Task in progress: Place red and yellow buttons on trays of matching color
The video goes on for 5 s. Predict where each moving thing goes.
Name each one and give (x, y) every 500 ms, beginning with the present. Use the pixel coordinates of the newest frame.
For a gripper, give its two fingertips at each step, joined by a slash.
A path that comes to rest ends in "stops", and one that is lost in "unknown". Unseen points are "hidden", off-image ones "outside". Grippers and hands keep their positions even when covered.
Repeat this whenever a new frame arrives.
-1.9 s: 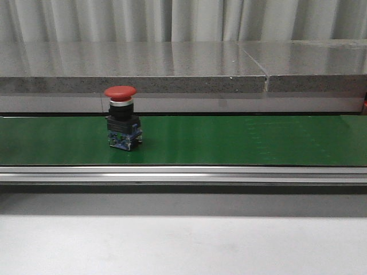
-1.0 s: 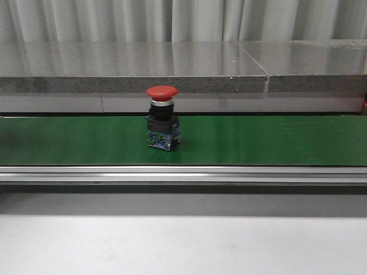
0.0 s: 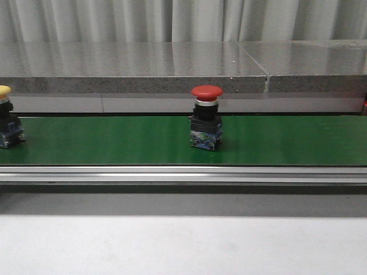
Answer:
red mushroom push button: (206, 118) (227, 118) (251, 118) (274, 118) (298, 117) (321, 117) (347, 70) hidden hidden hidden hidden
yellow mushroom push button: (5, 117) (21, 117) (42, 117) (64, 117) (86, 116) (107, 116) (128, 116) (150, 116) (172, 116) (195, 116) (218, 116)
robot's right gripper: outside outside outside outside (354, 91)/outside (313, 103)/(350, 97) (336, 77)/(358, 75) outside outside outside outside

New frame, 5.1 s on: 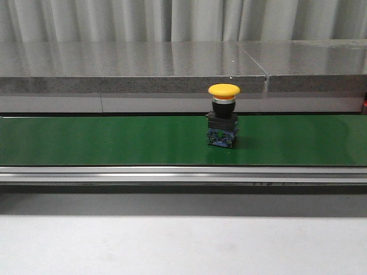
yellow mushroom push button: (223, 116) (245, 116) (267, 116) (290, 116) (314, 115) (335, 115) (352, 116) hidden hidden hidden hidden
robot's right gripper: outside outside outside outside outside (335, 98)/outside (336, 111)/(355, 109) outside outside outside outside

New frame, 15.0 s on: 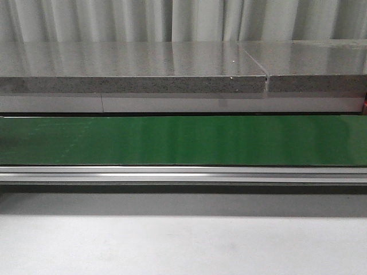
red mushroom push button: hidden hidden (2, 121) (10, 114) (29, 114) (48, 113) (73, 113) (93, 113) (114, 113) (132, 113) (153, 113)
robot's left gripper: outside outside outside outside outside outside outside outside outside outside outside/(11, 39)

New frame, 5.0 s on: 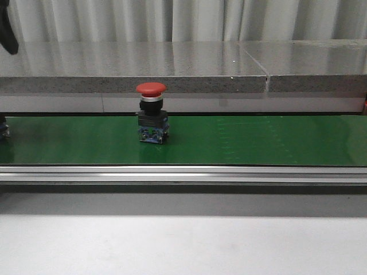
red mushroom push button: (153, 113) (173, 113) (194, 113) (214, 113) (236, 113) (258, 113) (278, 112) (319, 81) (360, 33) hidden hidden
yellow mushroom push button: (1, 124) (7, 114) (26, 114) (46, 114) (66, 113) (87, 113) (107, 113) (129, 113) (152, 113) (174, 113) (195, 113)
robot's left gripper: outside/(11, 39) outside outside outside stops
robot's right gripper: outside outside outside outside outside (359, 82)/outside (284, 101)/(314, 99) (288, 97)/(305, 98) outside outside outside

